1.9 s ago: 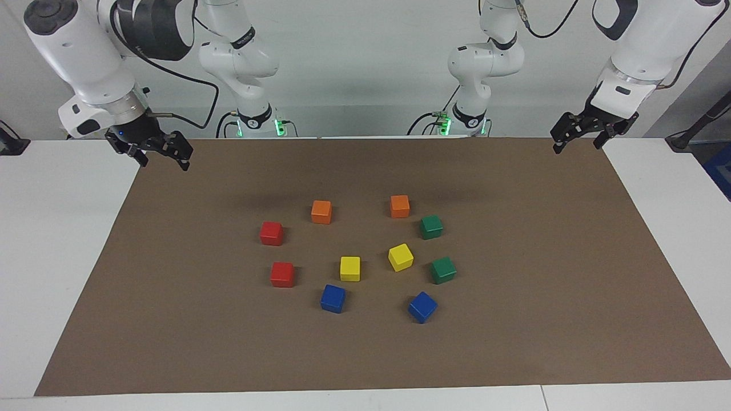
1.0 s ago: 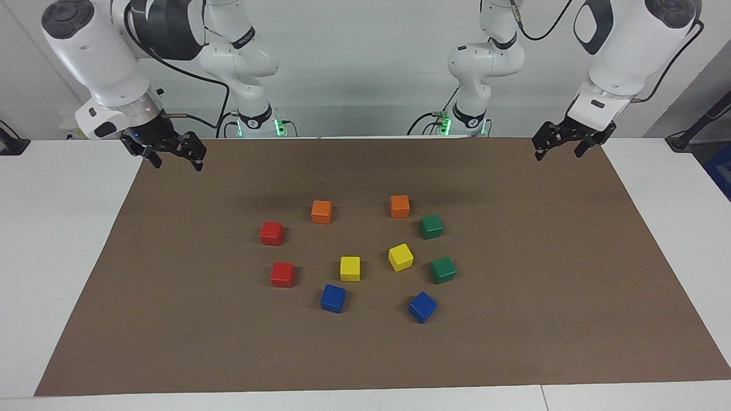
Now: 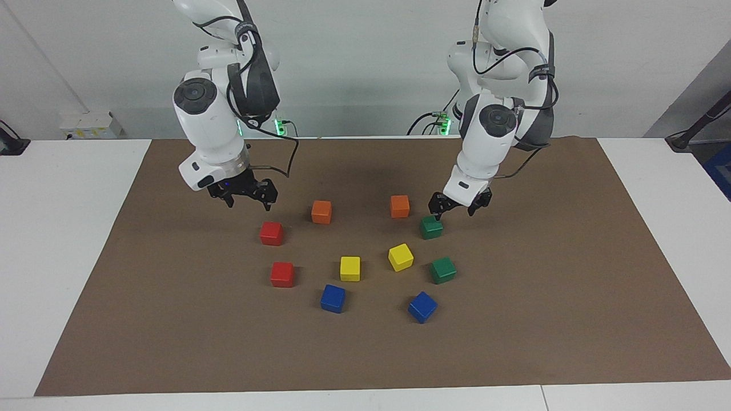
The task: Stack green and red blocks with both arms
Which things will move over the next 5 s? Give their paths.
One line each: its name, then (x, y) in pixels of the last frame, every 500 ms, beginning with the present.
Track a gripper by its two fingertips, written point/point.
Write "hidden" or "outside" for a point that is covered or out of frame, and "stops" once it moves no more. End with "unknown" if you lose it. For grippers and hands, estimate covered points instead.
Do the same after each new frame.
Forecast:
red block: (271, 233) (271, 233) (271, 233) (271, 233) (271, 233) (271, 234) (269, 233) (239, 240) (198, 245) stops
green block: (431, 227) (431, 227) (431, 227) (431, 227) (431, 227) (431, 227) (461, 228) (519, 234) (544, 244) stops
robot's left gripper: (439, 218)/(470, 214) (434, 223)/(461, 214) (415, 228)/(443, 220) (416, 230)/(444, 222) (416, 231)/(443, 224) (416, 232)/(441, 225) (436, 230)/(452, 226) (514, 234)/(531, 233) (532, 245)/(549, 245) stops
robot's right gripper: (232, 205)/(267, 208) (237, 216)/(270, 221) (244, 223)/(275, 227) (254, 225)/(284, 229) (257, 229)/(287, 233) (256, 231)/(286, 235) (257, 233)/(280, 236) (245, 239)/(262, 240) (190, 245)/(208, 246) stops

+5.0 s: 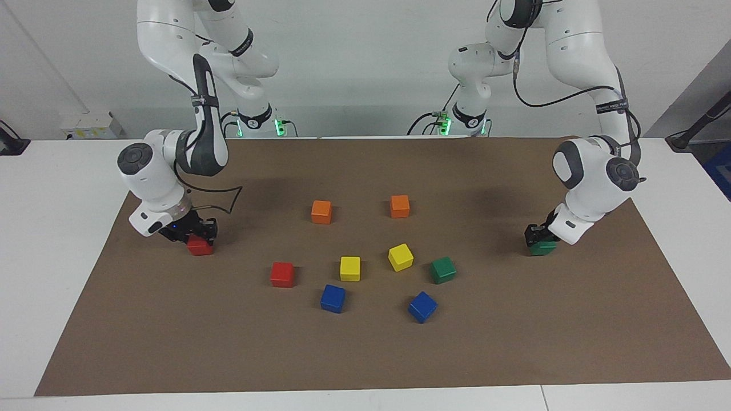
green block: (443, 271) (443, 271) (443, 271) (443, 271) (443, 271) (443, 271) (443, 271) (443, 271) (443, 271) (443, 271) (458, 260)
robot's left gripper: (531, 245)/(547, 244) (529, 246)/(545, 244) (525, 245)/(552, 243) (531, 251)/(561, 247) (460, 258)/(489, 249) (439, 270)/(467, 259) (437, 276)/(465, 266) (430, 276)/(457, 265) (429, 277)/(457, 266) (430, 277)/(453, 267) (446, 263)/(462, 256)
robot's right gripper: (192, 245)/(210, 244) (185, 244)/(205, 242) (186, 242)/(219, 241) (210, 246)/(247, 245) (242, 267)/(278, 268) (258, 275)/(293, 277) (265, 282)/(299, 284) (263, 284)/(296, 286) (266, 283)/(299, 285) (269, 277)/(301, 279) (275, 279)/(293, 280)

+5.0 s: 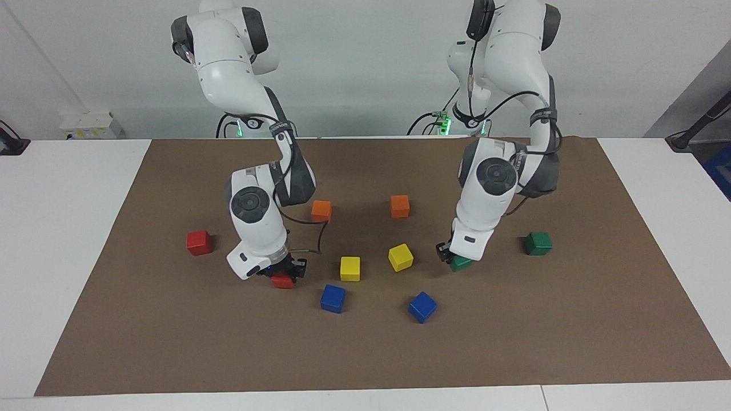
red block: (283, 275) (222, 264) (192, 241) (188, 229) (185, 228) (189, 231) stops
green block: (459, 259) (525, 238) (554, 229) (555, 229) (551, 229) stops
robot's left gripper: (451, 260)/(467, 253) (529, 228)/(549, 227) (544, 229)/(563, 229) (541, 229)/(559, 228) (539, 230)/(557, 229) (538, 231)/(555, 230) (537, 232)/(554, 231) (536, 233)/(553, 231) (536, 233)/(553, 232) (531, 233)/(554, 232) (532, 231)/(563, 229)
robot's right gripper: (274, 279)/(292, 280) (213, 273)/(234, 273) (180, 241)/(202, 240) (183, 233)/(204, 230) (178, 233)/(199, 230) (183, 235)/(203, 232) (182, 238)/(202, 235) (183, 239)/(203, 236) (184, 239)/(204, 236) (178, 239)/(208, 234) (173, 239)/(207, 234)

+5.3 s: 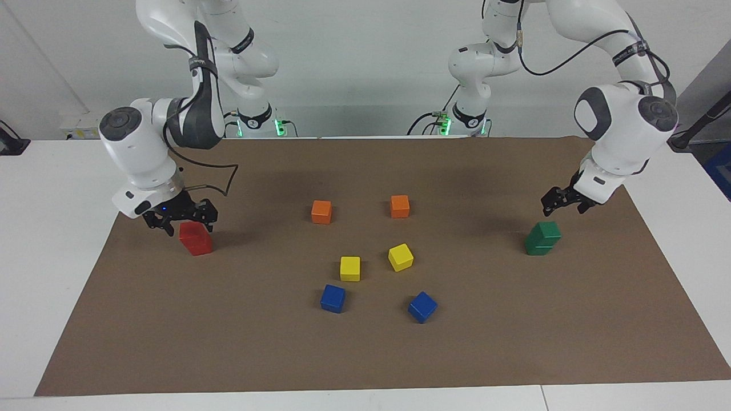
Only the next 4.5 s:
robot's left gripper: (548, 214)/(580, 211) (555, 178)/(589, 175) (550, 163)/(587, 162) (551, 166)/(587, 165) (543, 161)/(580, 161) (546, 168)/(583, 168) (547, 168)/(583, 167) (549, 165)/(586, 164) (538, 163)/(576, 164) (545, 164)/(584, 164)
robot's right gripper: (173, 233)/(209, 230) (157, 191)/(198, 189) (149, 160)/(192, 158) (147, 148)/(190, 146) (146, 144)/(189, 142) (149, 140)/(191, 139) (147, 137)/(188, 137) stops

